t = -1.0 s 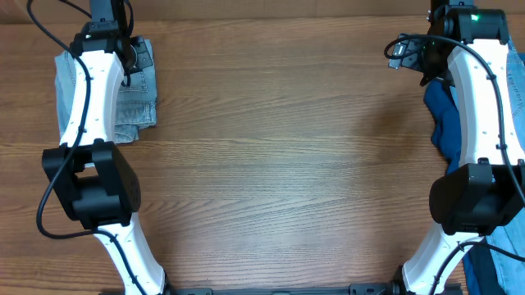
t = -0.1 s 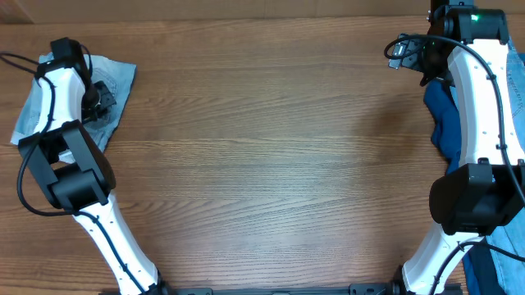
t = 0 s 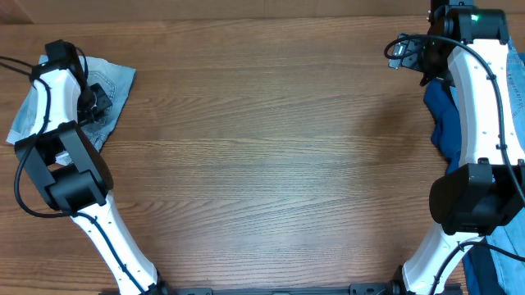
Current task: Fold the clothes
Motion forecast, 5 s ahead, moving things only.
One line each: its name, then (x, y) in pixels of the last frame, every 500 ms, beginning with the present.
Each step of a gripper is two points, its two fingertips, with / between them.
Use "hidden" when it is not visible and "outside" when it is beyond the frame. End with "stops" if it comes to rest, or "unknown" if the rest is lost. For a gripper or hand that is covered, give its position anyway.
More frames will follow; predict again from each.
folded light blue jeans: (71, 109) (71, 109) (71, 109) (62, 112) (52, 120) stops
robot's left gripper: (98, 121)/(98, 121) (95, 90)/(95, 90) (89, 76)/(89, 76) (77, 90)/(77, 90) (65, 92)/(68, 91) (93, 15)/(136, 8) stops
robot's right gripper: (398, 64)/(441, 77) (398, 64)/(441, 77) (398, 64)/(441, 77) (398, 64)/(441, 77) (398, 64)/(441, 77) (398, 64)/(441, 77) (398, 64)/(441, 77) (398, 64)/(441, 77) (373, 51)/(421, 61) (422, 88)/(485, 94) (403, 165)/(452, 162)

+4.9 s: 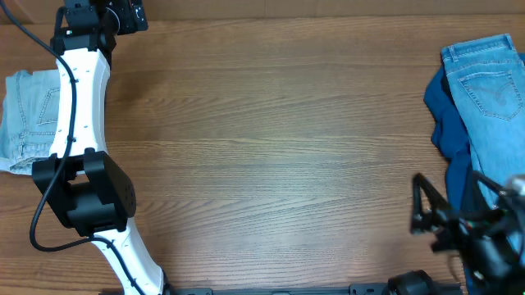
robot's left gripper: (93, 15)/(136, 9) (93, 15)/(136, 9) (93, 15)/(136, 9) (93, 15)/(136, 9) (106, 44)/(148, 38) (77, 32)/(153, 38) (103, 121)/(164, 124) (137, 152)/(182, 152) (138, 172)/(180, 169) (132, 177)/(175, 171) (132, 177)/(175, 171)
robot's right gripper: (415, 175)/(468, 173) (390, 158)/(432, 157) (393, 158)/(430, 163) (388, 162)/(427, 167) stops

